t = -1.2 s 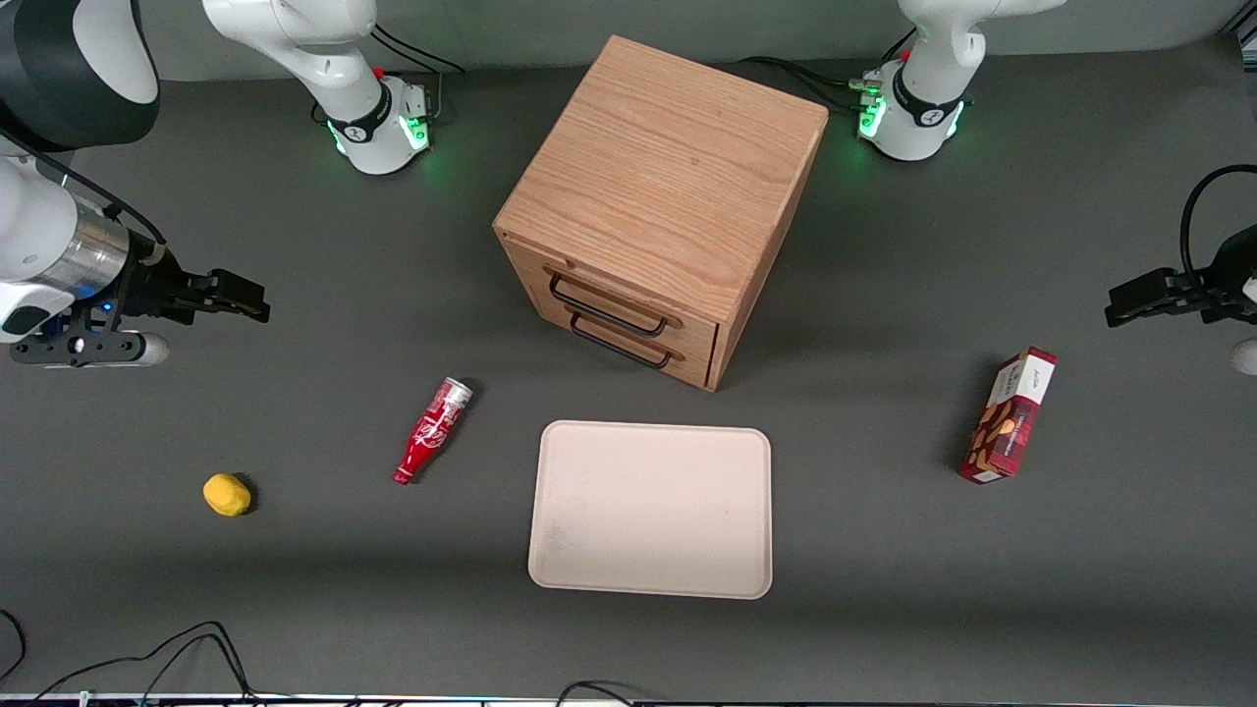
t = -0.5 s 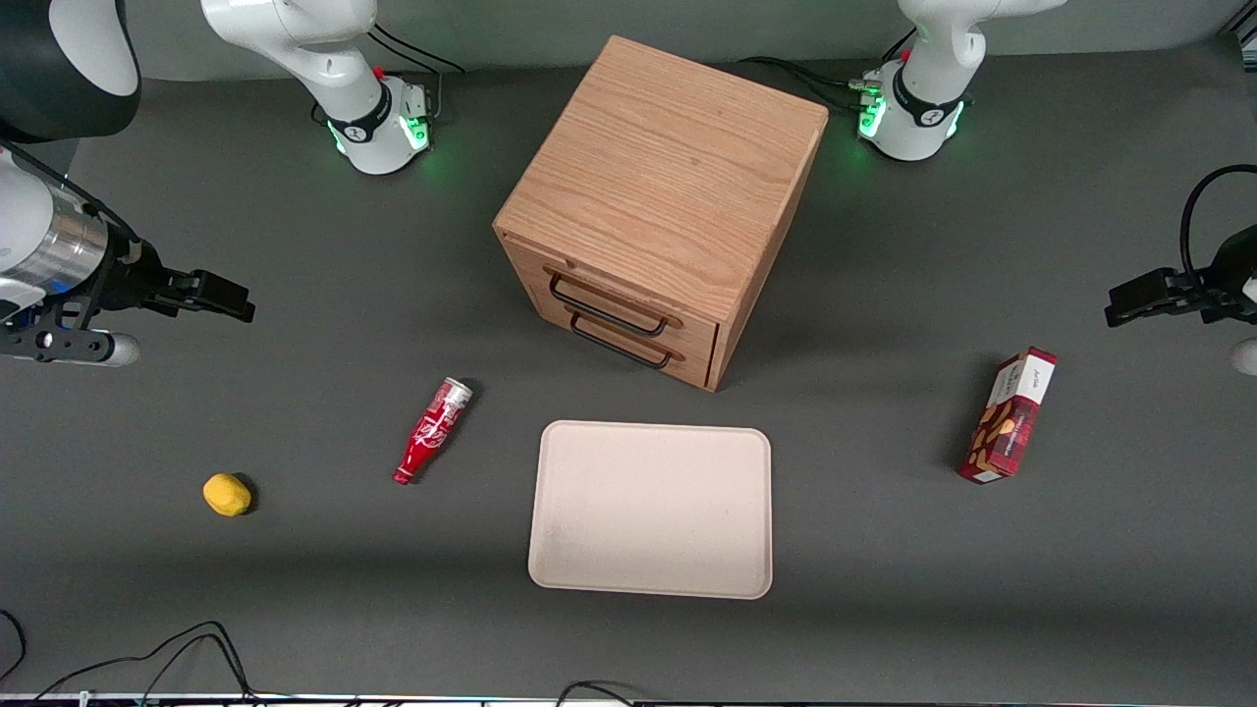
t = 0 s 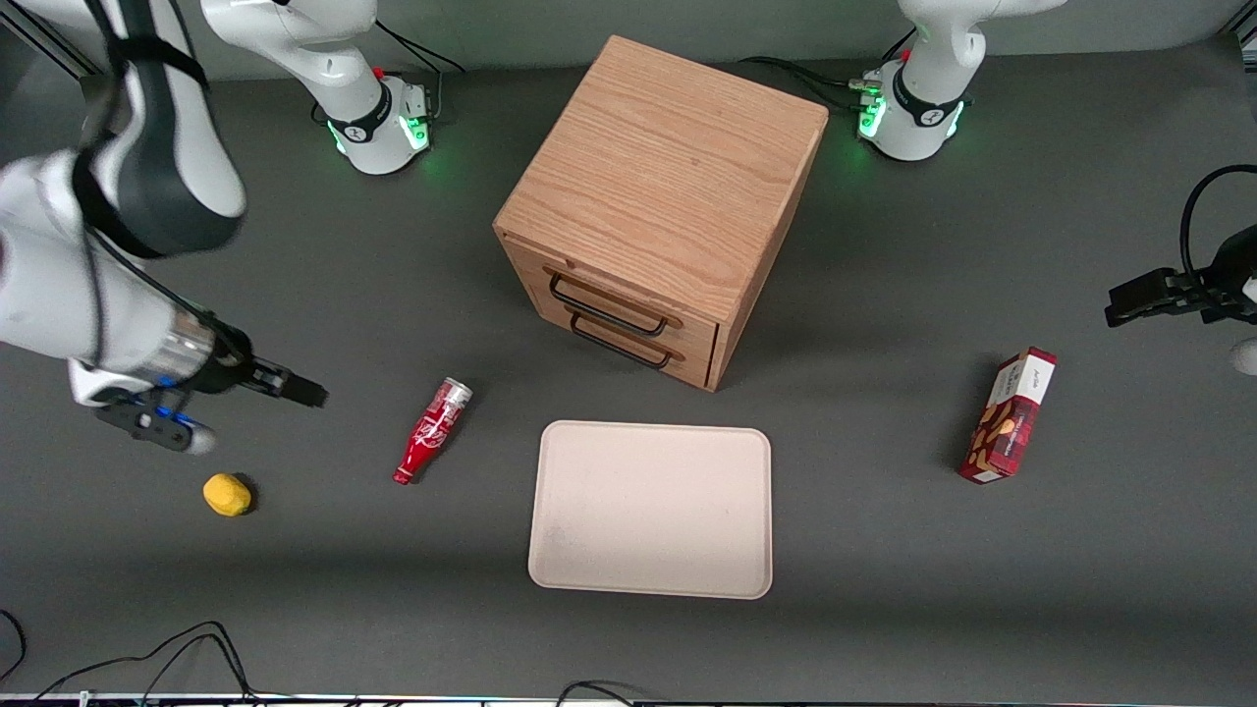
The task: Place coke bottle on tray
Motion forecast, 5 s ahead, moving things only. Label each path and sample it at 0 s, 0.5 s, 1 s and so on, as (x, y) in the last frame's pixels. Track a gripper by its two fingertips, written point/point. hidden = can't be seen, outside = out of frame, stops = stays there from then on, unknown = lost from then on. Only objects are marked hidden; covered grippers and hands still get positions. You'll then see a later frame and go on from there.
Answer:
red coke bottle: (434, 428) (434, 428) (434, 428) (437, 430) (437, 430) (436, 430) (432, 430) (388, 416) (314, 389) (384, 433) (519, 501)
gripper: (267, 377)/(321, 397) (373, 428)/(413, 460) (405, 433)/(439, 465) (419, 425)/(451, 456) (427, 420)/(455, 446) (433, 425)/(452, 442) (432, 425)/(452, 443) (390, 414)/(413, 434) (290, 362)/(322, 384) (371, 439)/(405, 458) (518, 499)/(549, 510)

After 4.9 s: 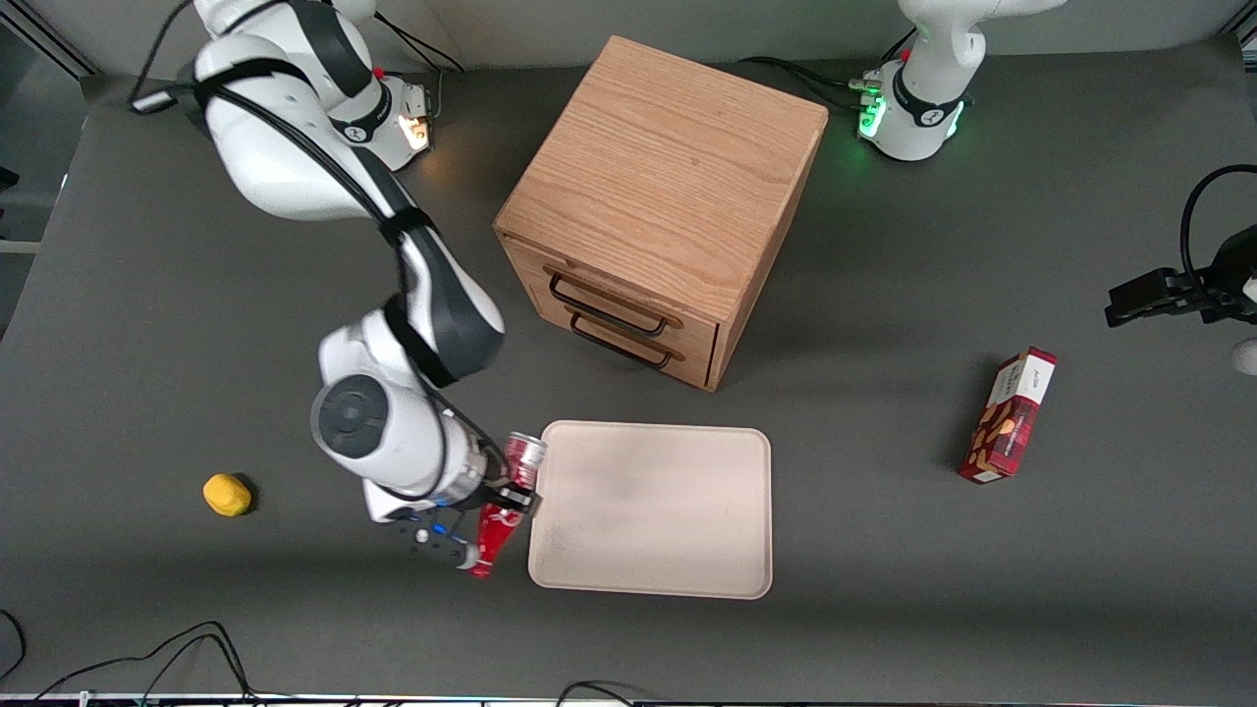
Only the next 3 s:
red coke bottle: (509, 501) (550, 501) (554, 501) (558, 505) stops
gripper: (497, 493)/(529, 507) (537, 498)/(570, 500) (539, 499)/(571, 498) (544, 505)/(574, 506) (532, 506)/(584, 508) (518, 498)/(573, 501) (435, 452)/(496, 461)

